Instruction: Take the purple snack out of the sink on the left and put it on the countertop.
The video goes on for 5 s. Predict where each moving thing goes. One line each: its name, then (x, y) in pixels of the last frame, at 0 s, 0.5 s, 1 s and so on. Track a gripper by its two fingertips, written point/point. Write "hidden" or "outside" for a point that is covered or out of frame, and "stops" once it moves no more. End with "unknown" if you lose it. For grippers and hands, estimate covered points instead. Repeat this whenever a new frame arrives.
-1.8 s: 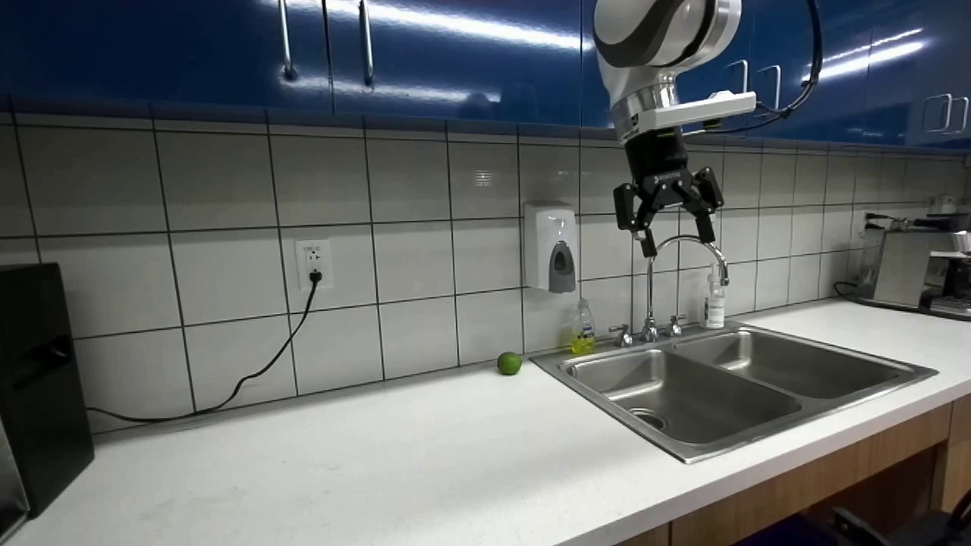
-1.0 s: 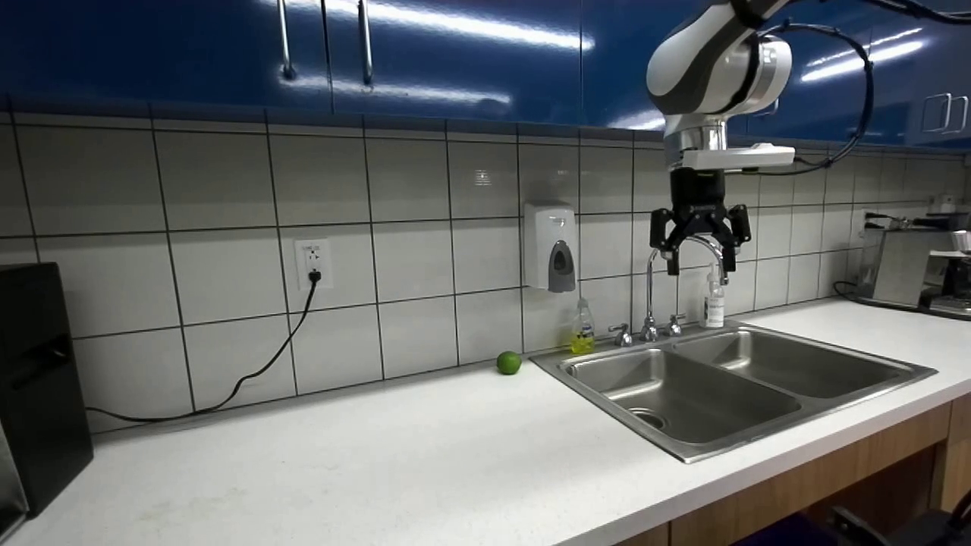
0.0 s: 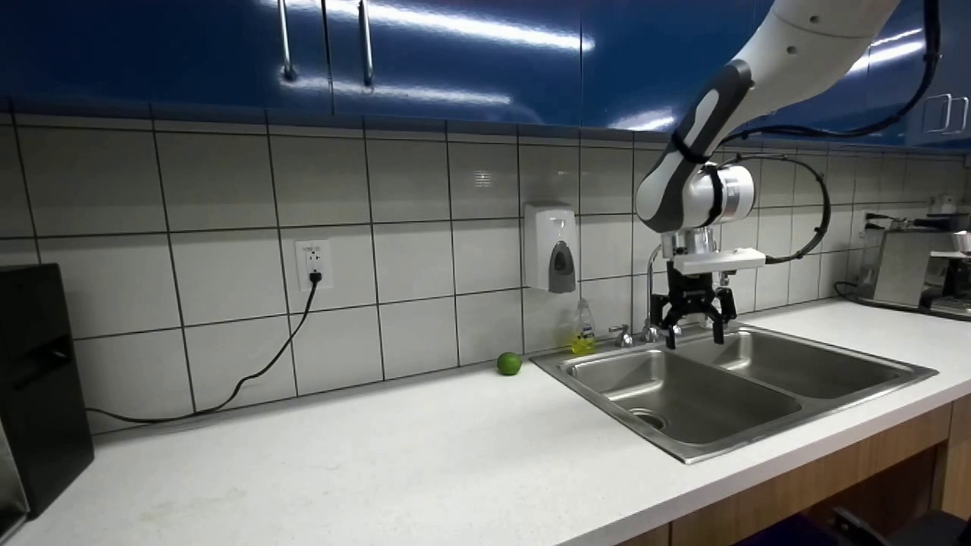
gripper: (717, 342)/(674, 347) (709, 371)/(668, 377) (705, 395)/(667, 402) (703, 399)/(666, 407) (706, 416)/(667, 424) (711, 430)/(672, 439) (709, 429)/(670, 437) (700, 431)/(663, 440) (690, 436)/(654, 445) (686, 442)/(654, 451) (675, 448)/(661, 452)

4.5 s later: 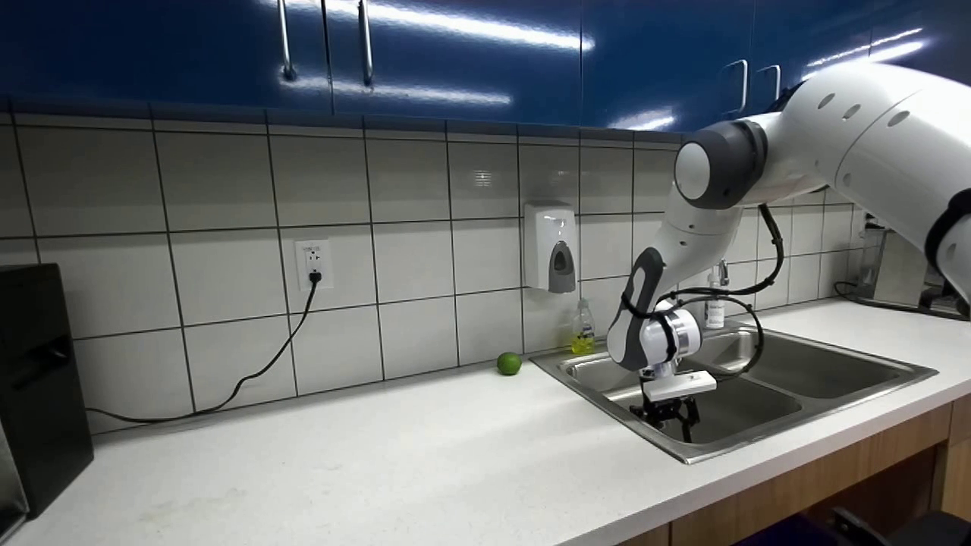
purple snack bar: hidden hidden hidden hidden hidden (649, 383) (621, 410) (602, 434) (596, 449) stops
gripper: (687, 442)/(654, 451) (675, 448)/(661, 452) (674, 448)/(660, 451) (659, 417)/(645, 419) (658, 375)/(643, 377) (659, 365)/(645, 369) (622, 398)/(609, 405) (594, 423)/(581, 431) (592, 440)/(579, 449) (594, 438)/(574, 453) (595, 414)/(559, 435)

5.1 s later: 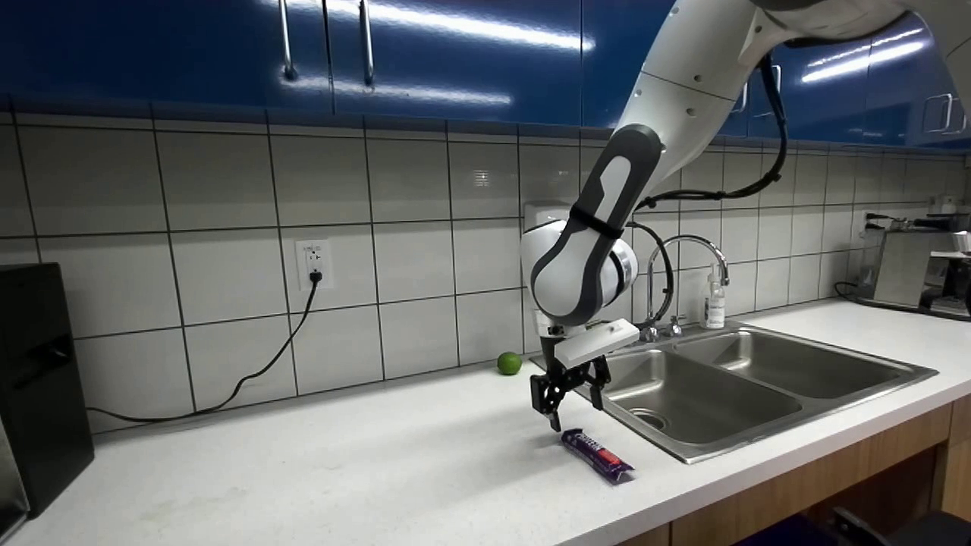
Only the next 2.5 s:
gripper: (595, 407)/(559, 428) (617, 400)/(578, 420) (653, 403)/(609, 420) (669, 401)/(623, 417) stops

